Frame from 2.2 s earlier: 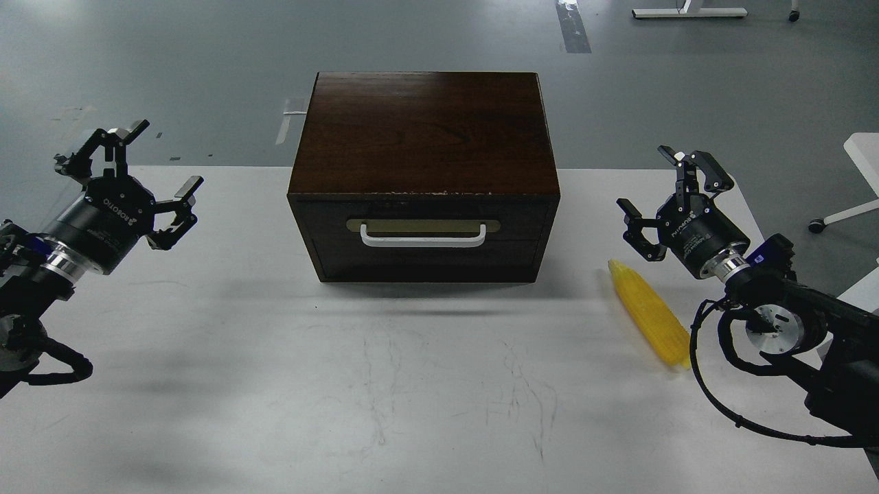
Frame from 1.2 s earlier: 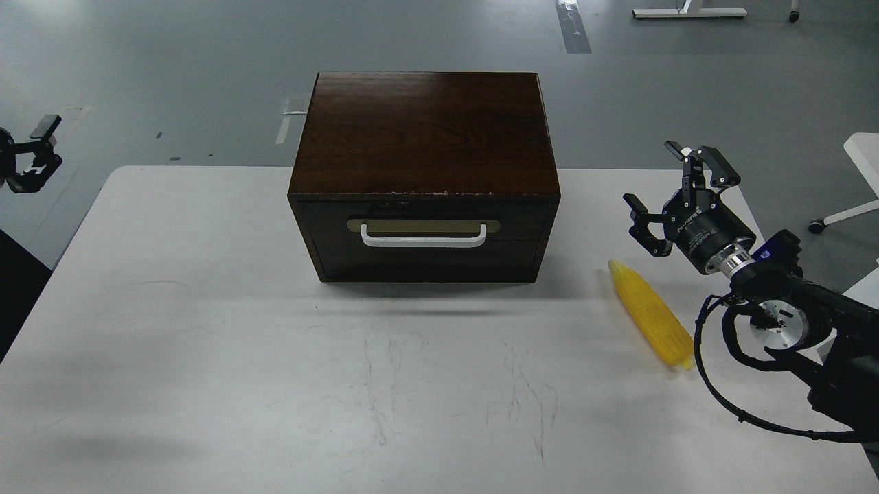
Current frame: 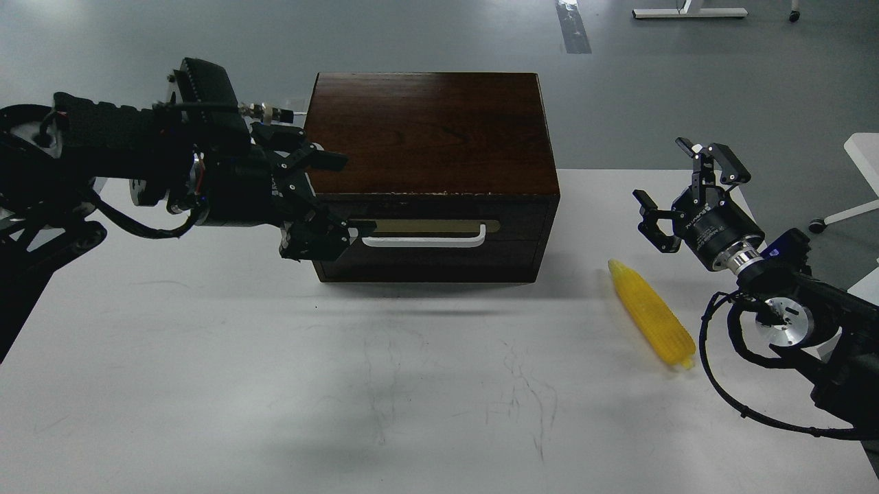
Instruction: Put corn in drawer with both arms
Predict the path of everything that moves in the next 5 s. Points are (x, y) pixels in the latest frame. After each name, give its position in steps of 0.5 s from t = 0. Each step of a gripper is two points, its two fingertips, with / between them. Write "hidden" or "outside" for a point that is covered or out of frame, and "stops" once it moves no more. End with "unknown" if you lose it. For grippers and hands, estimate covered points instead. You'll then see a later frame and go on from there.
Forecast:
dark wooden drawer with white handle: (423, 228) (423, 228) (423, 228) (423, 228) (423, 228) (423, 228) (423, 228) (423, 239) (423, 251) stops
robot's left gripper: (374, 241)/(350, 179) (420, 283)/(410, 216) (440, 286)/(433, 221) (436, 293)/(430, 228) (439, 292)/(433, 230) (430, 293)/(423, 234) (424, 303)/(417, 244) (431, 336)/(430, 274) (451, 374)/(459, 305) (444, 376)/(453, 306) (470, 267)/(454, 200)
robot's right gripper: (681, 144)/(641, 191) (682, 146)/(642, 193) (682, 148)/(642, 195) (680, 157)/(641, 203) (684, 152)/(644, 198) (690, 149)/(649, 196) (694, 147)/(653, 194) (696, 147)/(655, 194) stops

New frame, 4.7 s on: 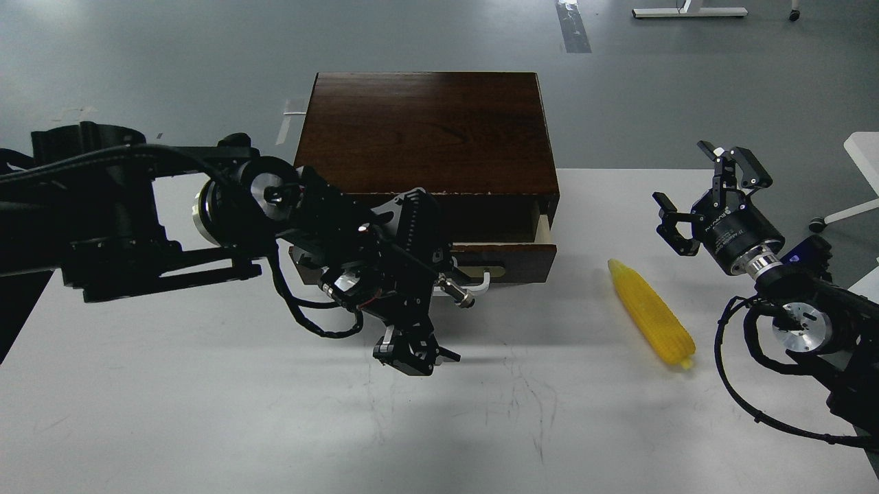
robot's left gripper: (446, 360)/(455, 289) (478, 191)/(447, 153) outside outside/(129, 42) outside/(117, 45) outside/(91, 37) outside/(88, 35) outside/(85, 30) outside/(100, 30) outside/(112, 31) outside/(114, 31)
robot's right gripper: (703, 148)/(660, 194) (704, 146)/(662, 193) (713, 139)/(669, 186) (727, 131)/(682, 179) (738, 128)/(691, 177) (734, 117)/(688, 167) (746, 112)/(699, 162) (728, 89)/(699, 145) (685, 214)/(714, 236) (651, 288)/(690, 287) (638, 320)/(669, 314)

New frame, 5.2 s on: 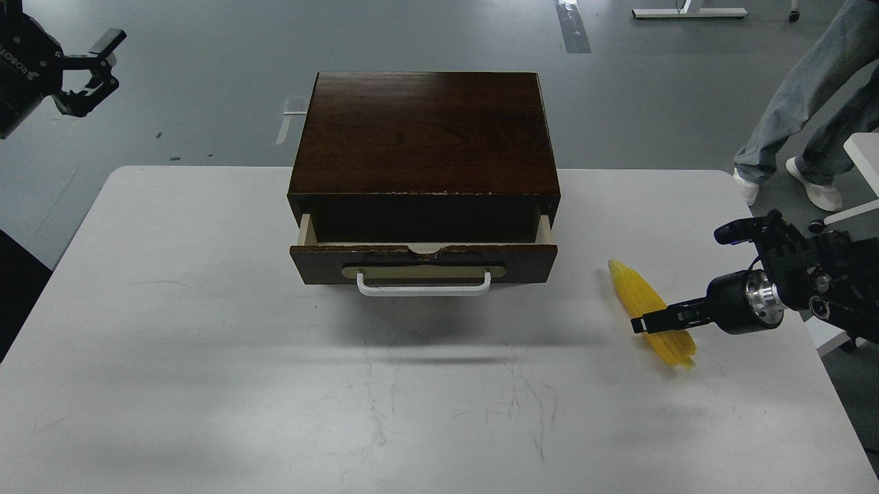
yellow corn cob: (652, 314) (655, 281) (655, 186) (521, 116) (434, 159) (420, 192) (440, 205) (441, 206) (444, 209) hidden hidden
robot's left gripper: outside/(114, 29) outside/(113, 25) outside/(110, 20) outside/(105, 12) outside/(100, 10) outside/(96, 6) outside/(93, 1) outside/(95, 0) outside outside outside/(124, 20)
robot's right gripper: (644, 326)/(657, 323) (656, 301)/(657, 301) (662, 197)/(663, 197) (537, 128)/(538, 127) (454, 186)/(454, 184) (454, 206)/(455, 205) (471, 222)/(472, 200) (472, 230)/(474, 195) (476, 232)/(478, 189) (473, 203)/(493, 142) outside/(572, 14)

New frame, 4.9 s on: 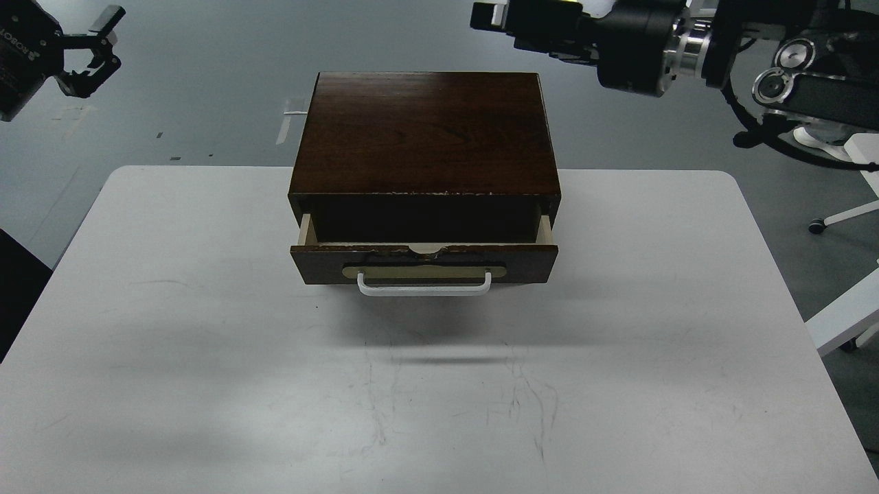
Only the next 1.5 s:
robot's left gripper: outside/(112, 5) outside/(130, 53) (102, 49)/(157, 108) (101, 52)/(157, 111)
robot's right gripper: (481, 19)/(520, 41) outside/(657, 25) (667, 45)/(635, 101) (654, 64)/(620, 118)

